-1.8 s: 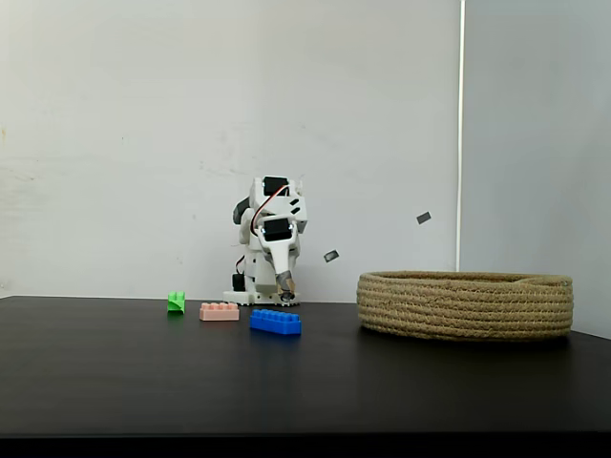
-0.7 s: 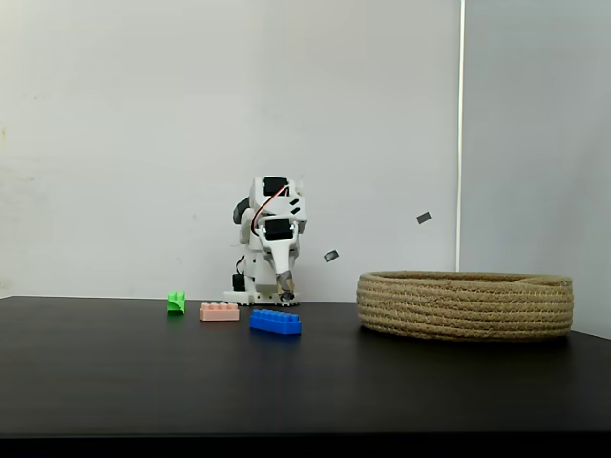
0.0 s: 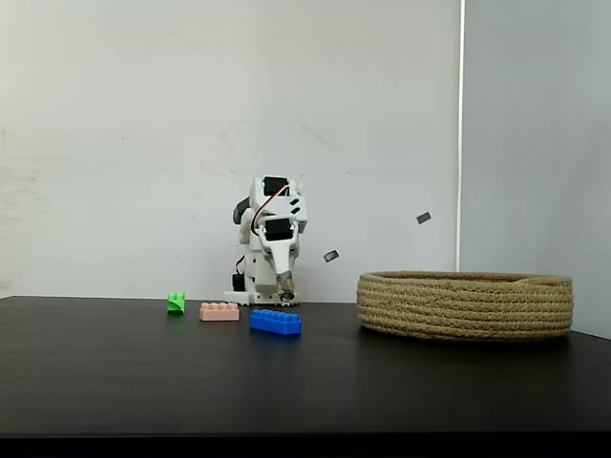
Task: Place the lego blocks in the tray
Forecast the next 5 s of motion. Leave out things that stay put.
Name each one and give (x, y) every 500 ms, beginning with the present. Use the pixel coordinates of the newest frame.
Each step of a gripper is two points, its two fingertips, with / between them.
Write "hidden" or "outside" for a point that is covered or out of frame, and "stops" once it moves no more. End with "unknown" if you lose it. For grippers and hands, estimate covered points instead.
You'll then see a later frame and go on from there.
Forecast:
pink lego block: (219, 312) (219, 312) (219, 312) (219, 312) (219, 312) (219, 312) (224, 309) (276, 242) (351, 215) (421, 241) hidden
gripper: (285, 290)/(285, 290) (281, 289)/(280, 287) (265, 286)/(256, 263) (238, 298)/(224, 280) (221, 318)/(207, 303) (218, 327)/(212, 315) (217, 327)/(216, 322) (262, 244)/(260, 241) (365, 213)/(361, 205) (414, 228)/(406, 208) (332, 236)/(297, 212)

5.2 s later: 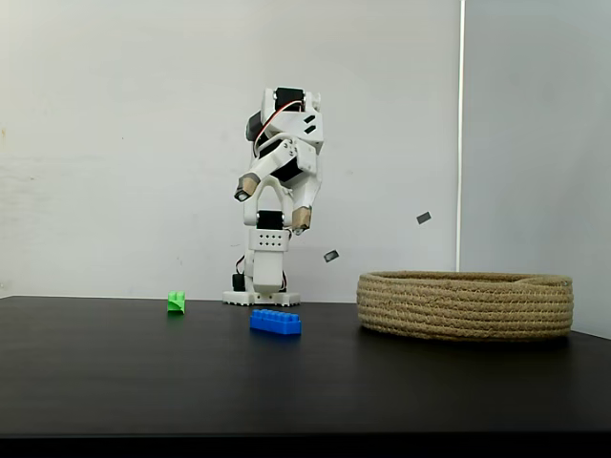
blue lego block: (275, 322) (275, 322) (275, 322) (274, 322) (273, 322) (335, 251) hidden hidden hidden hidden hidden
gripper: (299, 233)/(243, 207) (289, 302)/(224, 294) (290, 318)/(224, 312) (283, 343)/(219, 337) (281, 347)/(270, 346) (342, 264)/(332, 260) (416, 240)/(393, 225) (341, 258)/(310, 229) (215, 267)/(184, 243) (197, 266)/(145, 259) (195, 303)/(109, 310)

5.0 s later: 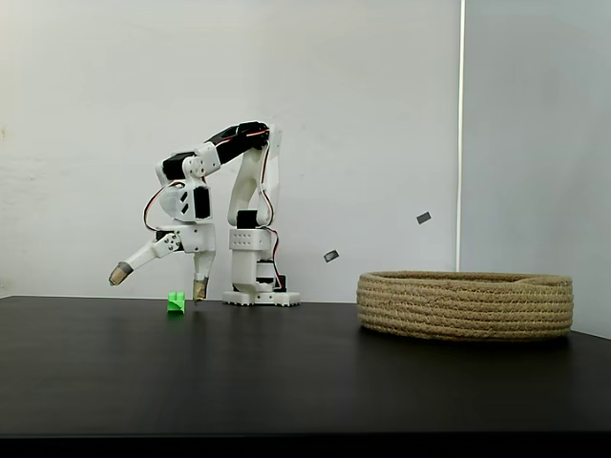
green lego block: (176, 302) (176, 302) (206, 244) (324, 180) hidden hidden hidden hidden hidden hidden hidden
gripper: (195, 303)/(109, 310) (200, 317)/(138, 321) (204, 299)/(192, 299) (314, 190)/(305, 183) (408, 216)/(399, 200) (358, 201)/(318, 159) (272, 234)/(272, 234) (283, 276)/(283, 276) stops

